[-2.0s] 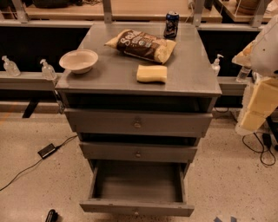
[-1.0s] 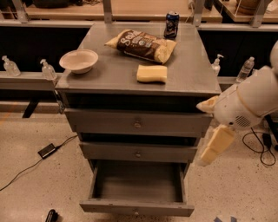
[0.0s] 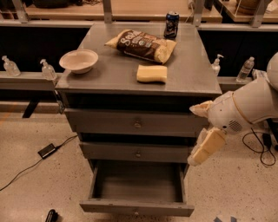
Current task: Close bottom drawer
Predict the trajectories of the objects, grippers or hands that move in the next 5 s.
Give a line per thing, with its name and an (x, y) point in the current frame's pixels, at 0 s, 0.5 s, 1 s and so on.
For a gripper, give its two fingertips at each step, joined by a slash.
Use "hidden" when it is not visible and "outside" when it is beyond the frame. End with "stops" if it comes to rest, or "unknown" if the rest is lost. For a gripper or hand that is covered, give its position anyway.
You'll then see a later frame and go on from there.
robot gripper: (190, 108)/(190, 163) (178, 134)/(179, 186) (170, 150)/(172, 199) (170, 158)/(172, 205) (169, 167)/(171, 212) (168, 174)/(171, 217) (166, 181)/(171, 220) (164, 181)/(167, 220) (161, 181)/(163, 219) (159, 183)/(160, 217) (158, 186)/(159, 213)

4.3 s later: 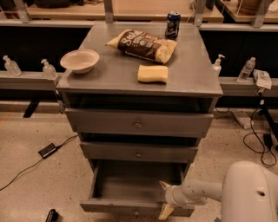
grey wooden drawer: (137, 190) (137, 189) (137, 187) (137, 186) (137, 185) (137, 184) (137, 183) (137, 181) stops
robot gripper: (159, 182)/(161, 219) (159, 185)/(159, 214) (158, 189)/(157, 210) (158, 189)/(157, 205) (159, 186)/(157, 203) (160, 180)/(158, 203) (161, 171)/(160, 199) (160, 167)/(161, 196) (159, 174)/(160, 194) (159, 177)/(160, 194) (159, 178)/(160, 194)

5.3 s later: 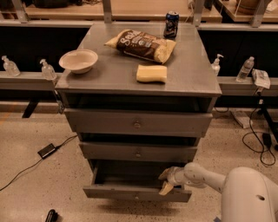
robot gripper: (159, 178)/(160, 194) (161, 170)/(160, 194) (163, 163)/(160, 195) (163, 165)/(161, 197) (165, 171)/(163, 202) (166, 194)/(166, 203) (167, 205)/(167, 207) (167, 207)/(167, 210) (166, 201)/(166, 203) (165, 196)/(165, 199) (163, 191)/(163, 194)

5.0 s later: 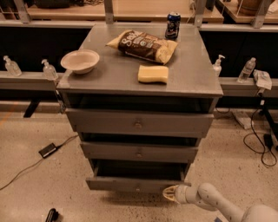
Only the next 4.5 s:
grey wooden drawer: (139, 176) (139, 176) (138, 175) (138, 174) (138, 173) (138, 172) stops
robot gripper: (163, 191)/(163, 194) (163, 190)/(163, 193) (162, 188)/(162, 190) (160, 185)/(160, 188) (157, 186)/(157, 188) (156, 183)/(156, 185) (153, 180)/(153, 183) (151, 179)/(151, 181) (152, 178)/(152, 181) (157, 182)/(157, 185)

